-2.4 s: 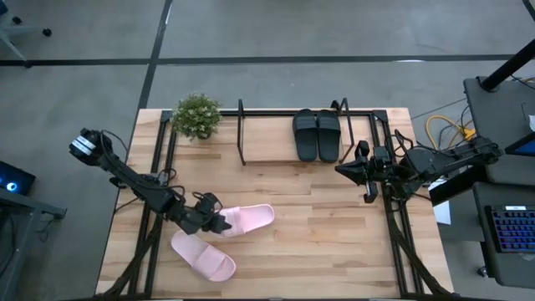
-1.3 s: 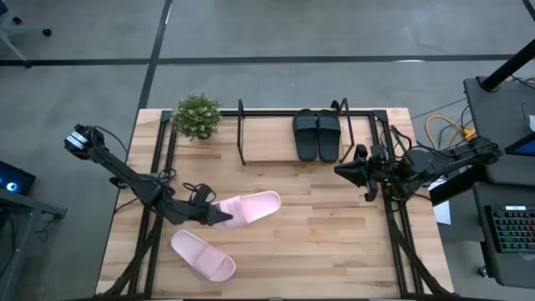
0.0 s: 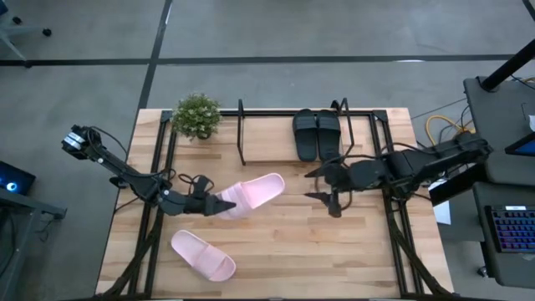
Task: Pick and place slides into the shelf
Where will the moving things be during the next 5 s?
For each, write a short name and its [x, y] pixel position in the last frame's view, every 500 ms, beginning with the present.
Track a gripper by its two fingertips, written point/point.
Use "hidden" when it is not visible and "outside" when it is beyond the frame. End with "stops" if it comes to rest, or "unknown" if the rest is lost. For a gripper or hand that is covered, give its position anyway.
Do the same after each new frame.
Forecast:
pink slide sandal: [249, 196] [248, 188] [245, 178] [247, 176] [256, 172] [268, 169] [279, 170] [281, 169] stops
robot's left gripper: [235, 204]/[235, 204] [236, 198]/[236, 198] [235, 188]/[235, 188] [236, 188]/[236, 188] [245, 184]/[245, 184] [259, 182]/[259, 182] [267, 184]/[267, 184] [268, 183]/[268, 183] [270, 176]/[270, 176] stops
robot's right gripper: [304, 194]/[304, 178] [293, 192]/[294, 176] [290, 189]/[292, 173] [285, 187]/[288, 171] [284, 195]/[285, 180] [283, 196]/[284, 181] [284, 192]/[285, 177] [283, 190]/[285, 175] [283, 188]/[285, 175] [281, 181]/[282, 176] [281, 179]/[281, 179]

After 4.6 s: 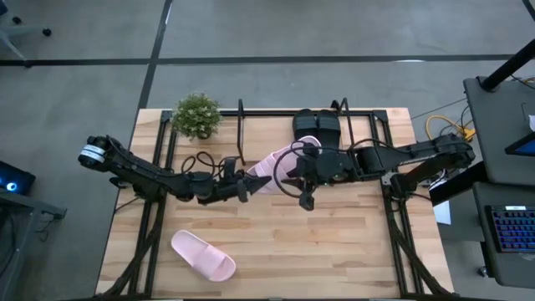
pink slide sandal: [283, 166] [284, 167] [284, 167] [288, 163] [293, 158] [297, 158] [293, 157] [291, 149] [282, 143] [279, 127] [287, 117]
robot's left gripper: [270, 176]/[270, 176] [270, 176]/[270, 176] [270, 175]/[270, 175] [270, 176]/[270, 177] [270, 176]/[270, 178] [256, 173]/[255, 175] [234, 172]/[230, 174] [232, 173]/[229, 176] [232, 175]/[229, 178] [233, 175]/[231, 178] [234, 172]/[233, 175]
robot's right gripper: [282, 181]/[282, 178] [281, 179]/[281, 179] [281, 178]/[281, 178] [283, 174]/[283, 174] [284, 170]/[284, 170] [289, 168]/[289, 168] [292, 170]/[292, 170] [296, 162]/[296, 162] [287, 152]/[287, 152] [285, 136]/[285, 136] [297, 125]/[297, 125]

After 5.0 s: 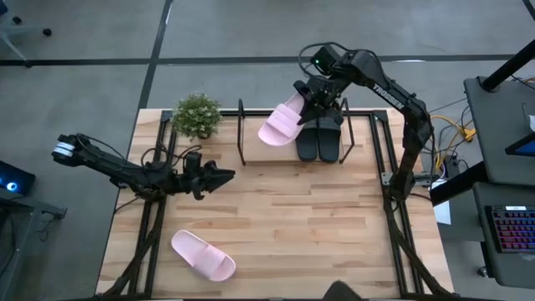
pink slide sandal: [287, 117] [290, 117] [293, 118] [291, 121] [288, 124] [286, 135] [284, 156] [280, 166] [279, 166] [280, 169] [283, 170]
robot's left gripper: [234, 172]/[233, 175] [238, 171]/[237, 174] [238, 171]/[238, 173] [236, 161]/[236, 163] [241, 169]/[240, 172] [242, 172]/[240, 177] [241, 177]/[236, 183] [249, 181]/[244, 186] [257, 185]/[252, 189] [258, 182]/[252, 186] [267, 186]/[261, 189]
robot's right gripper: [297, 125]/[297, 125] [300, 125]/[300, 125] [301, 126]/[301, 126] [303, 129]/[303, 129] [296, 126]/[296, 126] [298, 138]/[298, 138] [299, 166]/[299, 166] [293, 171]/[293, 171] stops

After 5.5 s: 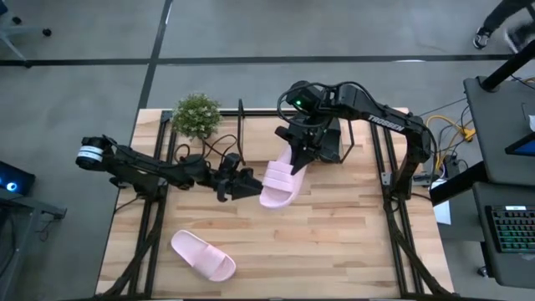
pink slide sandal: [285, 171] [282, 169] [278, 166] [277, 166] [277, 167] [276, 165] [277, 165] [277, 164] [277, 162] [277, 155] [277, 145]
robot's left gripper: [266, 185]/[260, 189] [263, 183]/[257, 186] [259, 179]/[253, 182] [257, 180]/[250, 181] [260, 182]/[253, 183] [263, 184]/[257, 185] [265, 184]/[261, 185] [266, 183]/[265, 183] [266, 181]/[265, 181] [266, 180]/[265, 180] [268, 175]/[267, 175]
robot's right gripper: [291, 174]/[290, 174] [290, 173]/[290, 173] [290, 172]/[290, 172] [290, 173]/[290, 173] [290, 173]/[290, 173] [288, 172]/[288, 172] [287, 171]/[287, 171] [287, 171]/[287, 171] [284, 168]/[280, 165] [285, 158]/[277, 149] [294, 121]/[290, 110]

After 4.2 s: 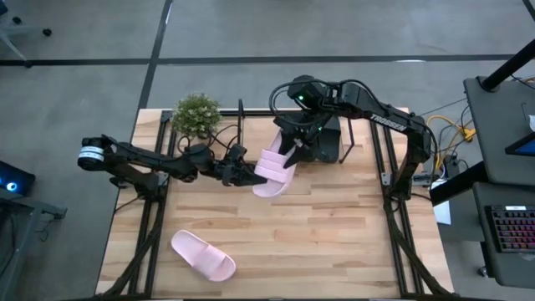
pink slide sandal: [277, 161] [277, 151] [277, 141] [286, 133] [297, 130] [294, 132] [291, 136] [292, 139] [292, 141] [290, 143] [286, 143]
robot's left gripper: [266, 181]/[265, 181] [266, 179]/[265, 179] [269, 172]/[268, 173] [280, 161]/[280, 161] [294, 156]/[294, 157] [291, 156]/[292, 156] [286, 159]/[287, 158] [294, 167]/[294, 167] [290, 164]/[291, 163] [287, 162]/[287, 161] [283, 162]/[284, 161]
robot's right gripper: [284, 165]/[278, 159] [284, 148]/[278, 139] [310, 97]/[310, 84] [341, 87]/[343, 75] [344, 93]/[345, 81] [343, 94]/[345, 81] [344, 96]/[345, 84] stops

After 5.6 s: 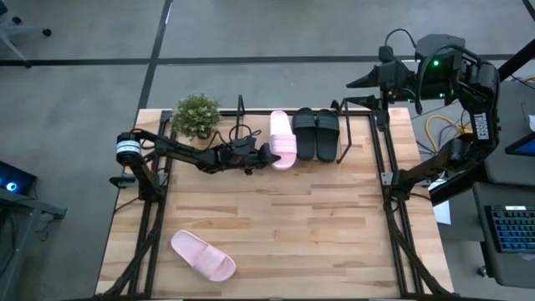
robot's right gripper: [345, 99]/[346, 88] [345, 99]/[346, 88] [345, 99]/[346, 89] [345, 99]/[346, 89] [345, 99]/[346, 89] [345, 102]/[346, 92] [346, 102]/[346, 93] [346, 102]/[346, 93] [345, 105]/[345, 96] stops

